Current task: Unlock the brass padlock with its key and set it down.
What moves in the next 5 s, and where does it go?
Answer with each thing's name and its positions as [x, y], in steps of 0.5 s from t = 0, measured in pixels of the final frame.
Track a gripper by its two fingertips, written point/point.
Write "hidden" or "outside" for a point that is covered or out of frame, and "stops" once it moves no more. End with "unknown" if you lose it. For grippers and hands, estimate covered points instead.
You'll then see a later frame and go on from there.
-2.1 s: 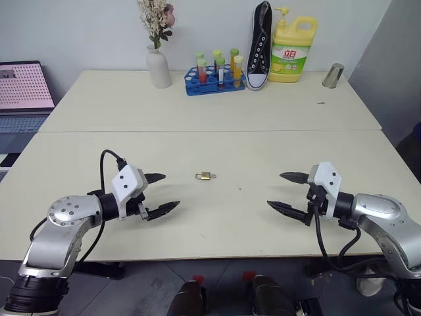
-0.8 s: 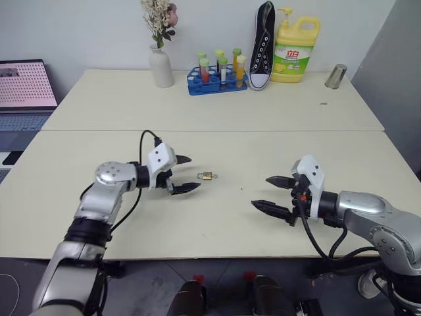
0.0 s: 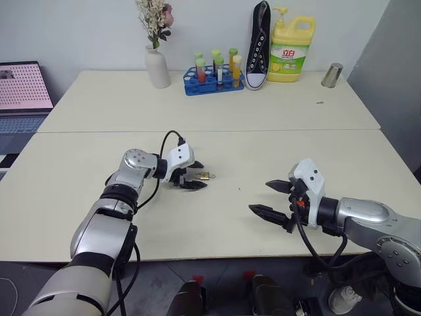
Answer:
brass padlock: [203, 176] [209, 184] [218, 188] [227, 182] [230, 181] [231, 180] [231, 178] [230, 176] [229, 172] stops
small silver key: [212, 176] [218, 184] [228, 188] [238, 183] [241, 182] [241, 180] [241, 178] [241, 175] [239, 172] [241, 170] [242, 171]
left gripper: [204, 167]/[207, 185] [212, 179]/[213, 190] [221, 182]/[221, 192] [231, 175]/[230, 186] [233, 174]/[232, 185] [234, 173]/[233, 184] [235, 172]/[234, 182] [234, 169]/[233, 178] [233, 165]/[232, 174] stops
right gripper: [265, 184]/[249, 206] [270, 184]/[254, 209] [269, 183]/[253, 209] [255, 178]/[241, 203] [243, 175]/[234, 193] [239, 177]/[239, 181] [240, 175]/[239, 178] [239, 174]/[239, 175] [237, 172]/[236, 173] [246, 167]/[237, 181] [236, 165]/[229, 178]

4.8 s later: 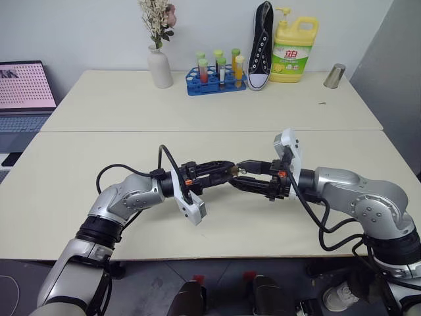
brass padlock: [231, 171] [231, 171] [228, 172] [234, 172] [235, 173] [234, 174] [234, 174] [236, 174] [238, 181] [238, 187] [239, 190]
small silver key: [242, 171] [242, 172] [239, 172] [247, 173] [247, 174] [247, 175] [247, 176] [248, 177] [250, 184] [249, 191] [250, 193]
left gripper: [235, 164]/[234, 175] [235, 164]/[233, 176] [232, 163]/[232, 183] [216, 156]/[218, 164] [228, 161]/[228, 164] [229, 172]/[229, 176] [232, 173]/[232, 177] [233, 168]/[234, 171] [218, 182]/[219, 199] [213, 183]/[215, 214] [208, 177]/[214, 211]
right gripper: [236, 165]/[228, 180] [235, 167]/[230, 175] [231, 168]/[226, 174] [239, 169]/[233, 176] [240, 170]/[234, 177] [239, 171]/[234, 178] [240, 172]/[235, 179] [241, 173]/[236, 180] [243, 180]/[238, 187] [243, 187]/[238, 193] [261, 183]/[253, 197]

